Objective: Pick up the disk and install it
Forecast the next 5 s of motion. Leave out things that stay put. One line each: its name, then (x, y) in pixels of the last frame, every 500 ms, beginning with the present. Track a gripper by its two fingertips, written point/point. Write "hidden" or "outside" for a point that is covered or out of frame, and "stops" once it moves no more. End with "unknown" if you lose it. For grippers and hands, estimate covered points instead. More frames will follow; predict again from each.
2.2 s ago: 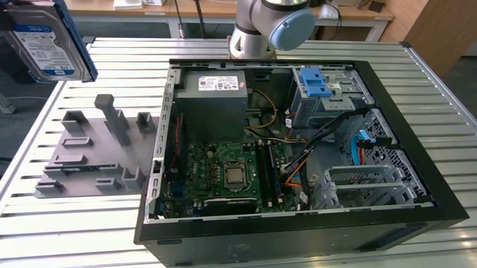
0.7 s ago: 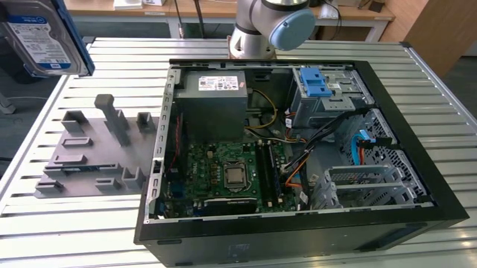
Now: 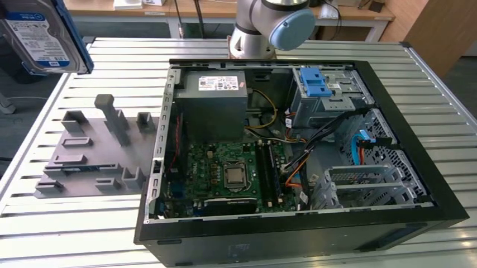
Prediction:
hard disk in blue caddy: (43, 31) (41, 28) (40, 26) (38, 24) (37, 21) (36, 19) (34, 16) (33, 13) (32, 10) stops
gripper: (10, 12)/(1, 21) (8, 9)/outside (6, 6)/outside (5, 4)/outside (3, 1)/outside outside outside outside outside outside outside

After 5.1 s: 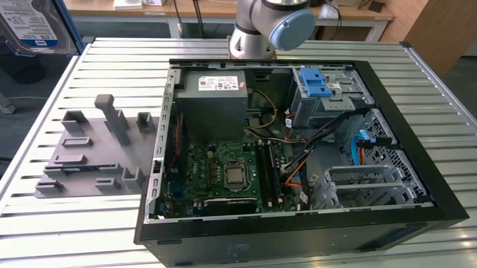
hard disk in blue caddy: (31, 8) (32, 8) (34, 8) (36, 8) (38, 8) (39, 8) (41, 8) (43, 8) (45, 8) (47, 8) (49, 8)

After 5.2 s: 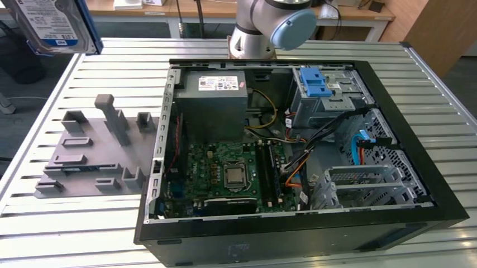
hard disk in blue caddy: (50, 8) (52, 10) (55, 12) (57, 15) (61, 18) (65, 20) (69, 23) (72, 25) (76, 26) (82, 28) (91, 28)
gripper: outside outside outside outside outside/(13, 1) outside/(16, 3) outside/(19, 6) outside/(22, 8) (35, 1)/(26, 10) (42, 1)/(33, 11) (53, 1)/(44, 11)

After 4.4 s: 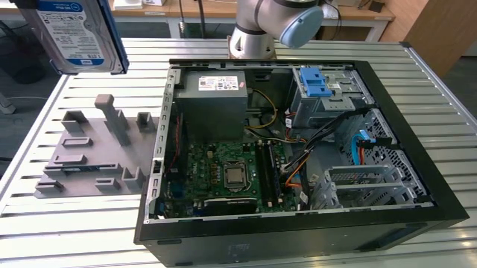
hard disk in blue caddy: (80, 28) (89, 28) (96, 28) (101, 28) (102, 28) (104, 28) (108, 29) (112, 31) (117, 32) (122, 33) (128, 35)
gripper: (40, 1)/(31, 11) (51, 1)/(42, 11) (60, 1)/(52, 11) (65, 2)/(58, 11) (66, 2)/(58, 11) (67, 2)/(59, 12) (70, 3)/(62, 13) (74, 5)/(67, 15) (80, 6)/(73, 16) (87, 8)/(80, 18) (93, 9)/(86, 19)

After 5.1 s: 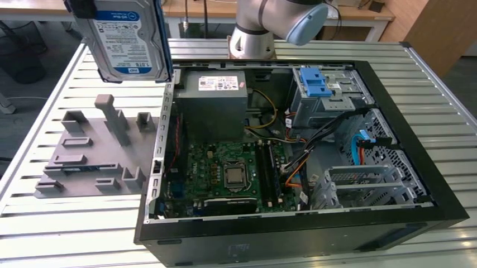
hard disk in blue caddy: (129, 35) (135, 37) (140, 38) (145, 39) (150, 40) (156, 41) (161, 42) (162, 42) (162, 42) (164, 42) (167, 42)
gripper: (94, 9)/(88, 19) (100, 10)/(94, 21) (106, 11)/(100, 22) (112, 12)/(106, 23) (118, 14)/(113, 24) (124, 15)/(119, 25) (129, 15)/(125, 26) stops

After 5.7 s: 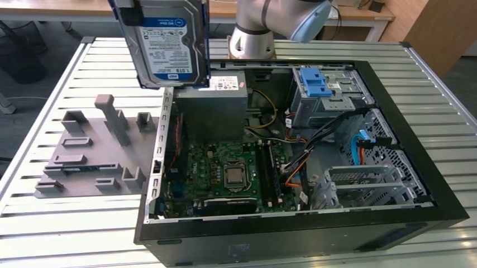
hard disk in blue caddy: (170, 42) (178, 42) (186, 42) (195, 42) (203, 42) (210, 43) (214, 43) (219, 44) (223, 44) (227, 45) (231, 46)
gripper: (138, 15)/(134, 26) (148, 16)/(144, 26) (157, 16)/(153, 27) (167, 16)/(164, 27) (176, 16)/(174, 27) (182, 17)/(180, 27) (187, 17)/(185, 27) (192, 17)/(191, 28) (196, 18)/(195, 28) (200, 19)/(199, 30) (204, 19)/(203, 30)

